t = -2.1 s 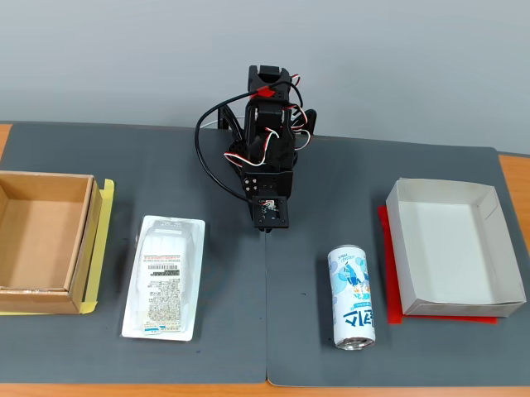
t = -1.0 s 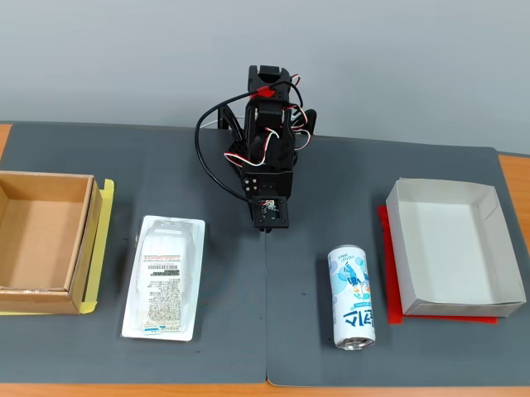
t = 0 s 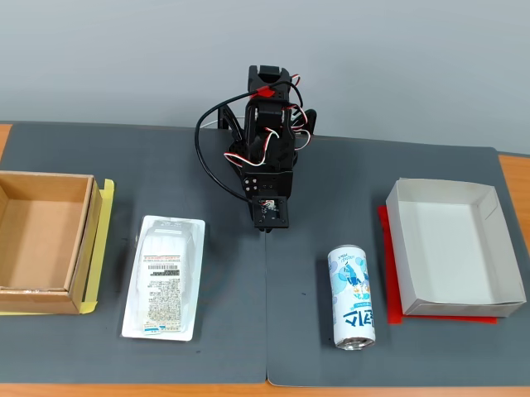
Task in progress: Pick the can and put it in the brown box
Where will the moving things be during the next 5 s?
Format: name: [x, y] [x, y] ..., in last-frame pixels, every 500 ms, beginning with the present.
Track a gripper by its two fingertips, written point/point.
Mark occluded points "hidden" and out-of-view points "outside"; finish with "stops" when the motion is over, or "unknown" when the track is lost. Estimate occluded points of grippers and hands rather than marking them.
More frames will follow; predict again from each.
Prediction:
gripper: [265, 233]/[264, 233] [267, 228]/[266, 228] [272, 224]/[272, 224] [322, 242]/[321, 242] [368, 265]/[367, 265] [381, 274]/[348, 280] [383, 282]/[334, 289] [381, 298]/[333, 302] [377, 306]/[331, 309] [367, 311]/[323, 313] [368, 313]/[335, 314]

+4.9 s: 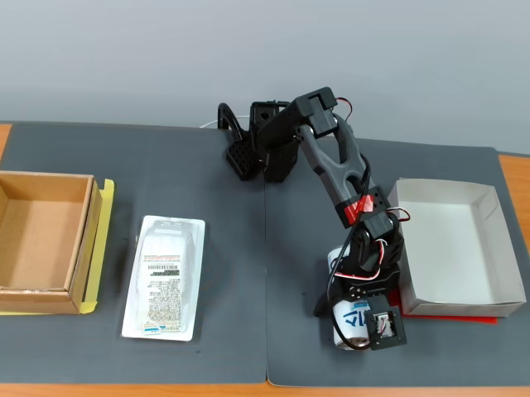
white and blue drink can: [349, 299] [350, 300] [340, 293] [272, 274] [170, 248] [67, 223] [26, 216] [20, 220] [13, 237] [12, 241] [12, 241]
gripper: [368, 312]/[328, 314] [370, 316]/[348, 317] [363, 302]/[341, 302] [318, 298]/[294, 299] [185, 255]/[160, 255] [77, 237]/[51, 231] [34, 237]/[10, 229] [31, 236]/[8, 227] [35, 240]/outside [35, 215]/[32, 212] [84, 176]/[83, 175]

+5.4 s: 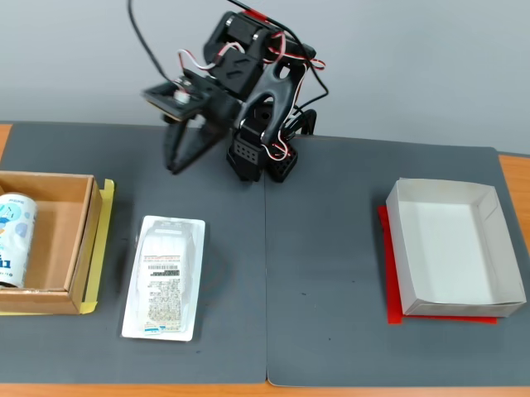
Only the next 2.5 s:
gripper: [167, 171]/[166, 170] [259, 215]/[258, 215] [270, 249]/[269, 249] [273, 246]/[272, 246] [270, 233]/[270, 233] [270, 233]/[270, 233]

